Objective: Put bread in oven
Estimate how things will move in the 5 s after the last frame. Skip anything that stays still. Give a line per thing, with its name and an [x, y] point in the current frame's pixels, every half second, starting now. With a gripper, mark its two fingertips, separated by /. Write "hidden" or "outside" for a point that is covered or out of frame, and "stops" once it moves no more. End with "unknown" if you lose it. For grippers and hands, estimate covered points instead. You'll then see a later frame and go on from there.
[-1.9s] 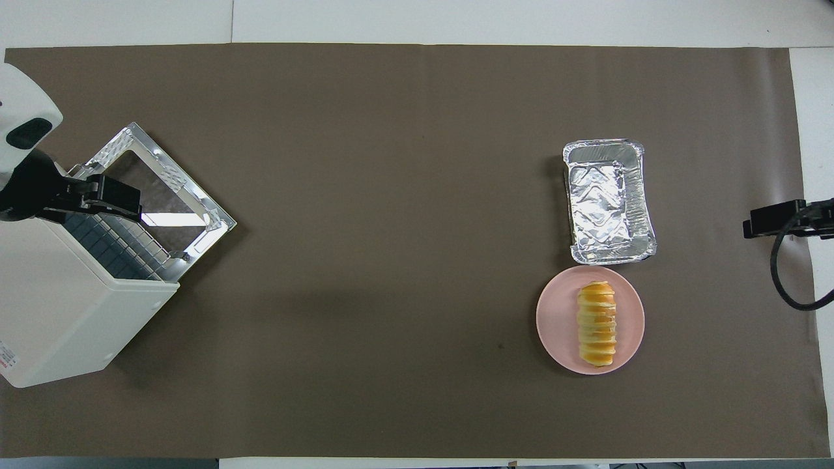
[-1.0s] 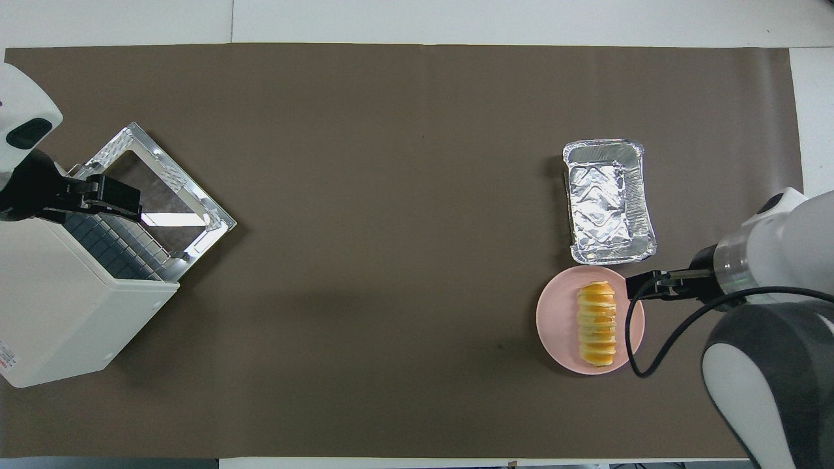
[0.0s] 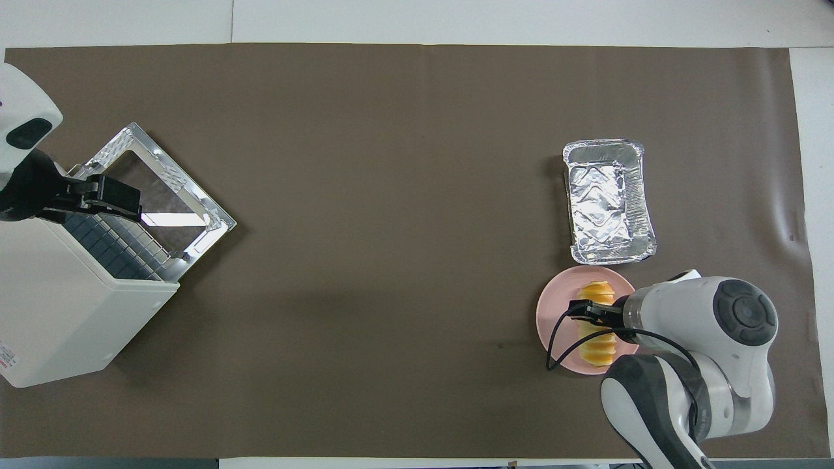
ridged yellow bread roll: [597, 323] [597, 325] [598, 336] [617, 264] [606, 201] [595, 199] [589, 199] [588, 193] stops
robot's right gripper: [621, 326]/[576, 313] [606, 324]/[580, 316] [600, 335]/[591, 332] [619, 265]/[614, 263] [607, 199]/[602, 198] [599, 199]/[594, 198] [592, 198]/[586, 197] [614, 181]/[576, 179] [661, 181]/[615, 180] [651, 211]/[618, 210] [639, 211]/[638, 211]

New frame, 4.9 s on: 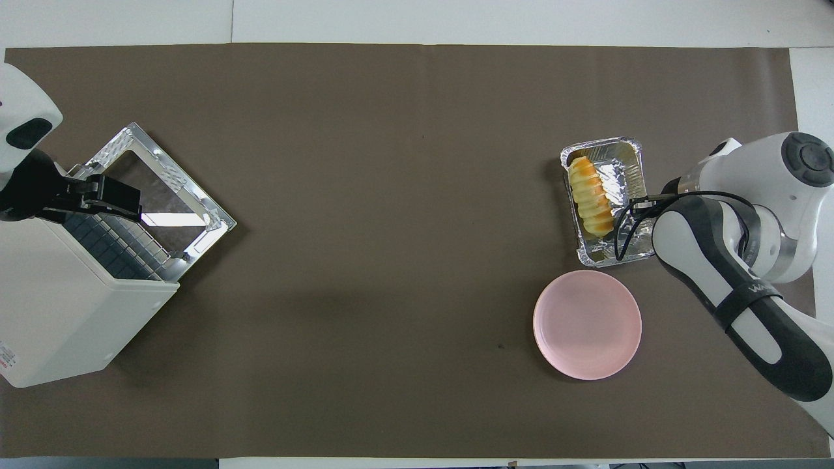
ridged yellow bread roll: [590, 195] [565, 159] [481, 134] [434, 154] [408, 170] stops
aluminium foil tray: [609, 202] [584, 166] [500, 142] [450, 164] [421, 181] stops
robot's left gripper: [135, 214]/[63, 217] [135, 214]/[63, 217] [135, 214]/[63, 217] [135, 214]/[63, 217] [135, 214]/[63, 217] [135, 214]/[63, 217] [135, 214]/[63, 217] [132, 218]/[60, 221] [156, 213]/[86, 216] [348, 216]/[288, 210] [453, 197]/[399, 198]
robot's right gripper: [641, 214]/[635, 214] [622, 184]/[621, 184] [532, 169]/[531, 168] [448, 197]/[447, 197] [455, 209]/[452, 209] [522, 195]/[486, 187] [698, 202]/[638, 201] [796, 232]/[727, 235] [803, 233]/[733, 236] [804, 229]/[734, 231] [793, 227]/[724, 228]

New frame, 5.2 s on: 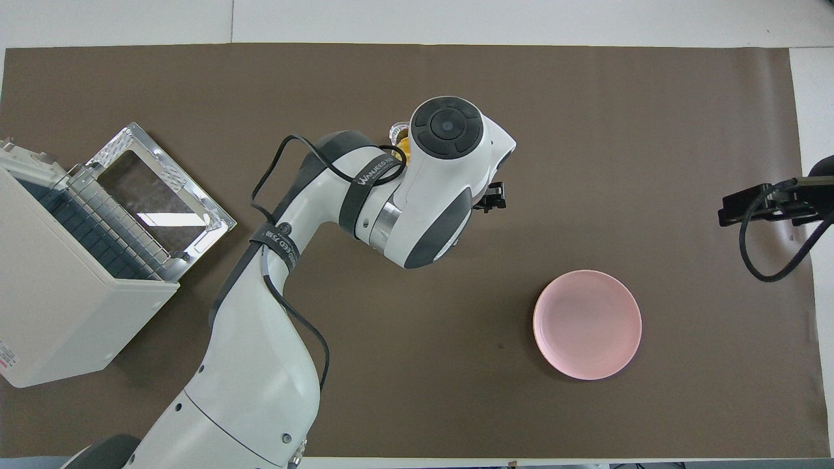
ridged yellow bread roll: [410, 175] [410, 175] [410, 175] [410, 175] [403, 181] [305, 165] [203, 169] [148, 179] [104, 197] [82, 209] [73, 220]
aluminium foil tray: [425, 185] [425, 185] [425, 185] [424, 185] [416, 189] [319, 169] [218, 166] [160, 176] [117, 195] [100, 206] [87, 215]
robot's left gripper: [483, 205]/[432, 208] [489, 215]/[442, 217] [488, 216]/[444, 219] [471, 217]/[451, 220] [449, 221]/[448, 221] [358, 188]/[357, 189] [271, 172]/[270, 172] [219, 176]/[219, 177] [180, 192]/[180, 193] [157, 202]/[157, 202] [141, 211]/[141, 212]

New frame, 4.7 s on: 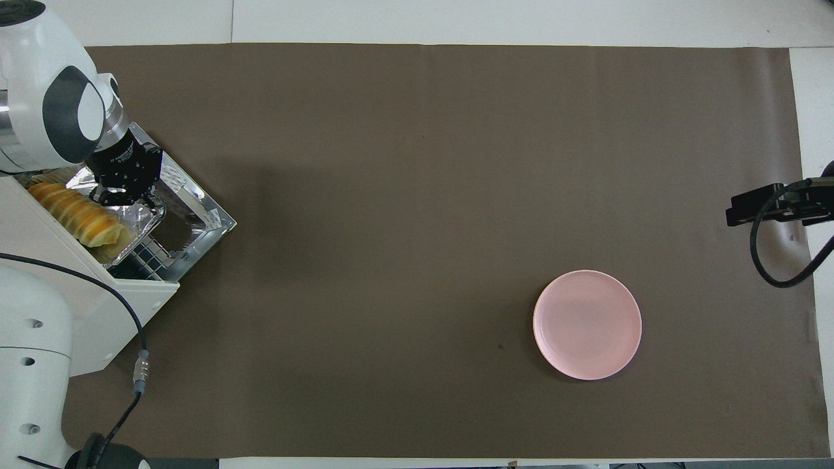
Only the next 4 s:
ridged yellow bread roll: [76, 214] [71, 224] [74, 230] stops
aluminium foil tray: [94, 210] [83, 218] [82, 222] [82, 223] [85, 220] stops
robot's left gripper: [150, 204]/[150, 205] [136, 217]/[135, 217] [133, 225]/[132, 225] [148, 209]/[114, 236] [176, 172]/[128, 200] [151, 184]/[90, 201] [109, 221]/[43, 233] [87, 247]/[20, 253] [86, 247]/[18, 245]

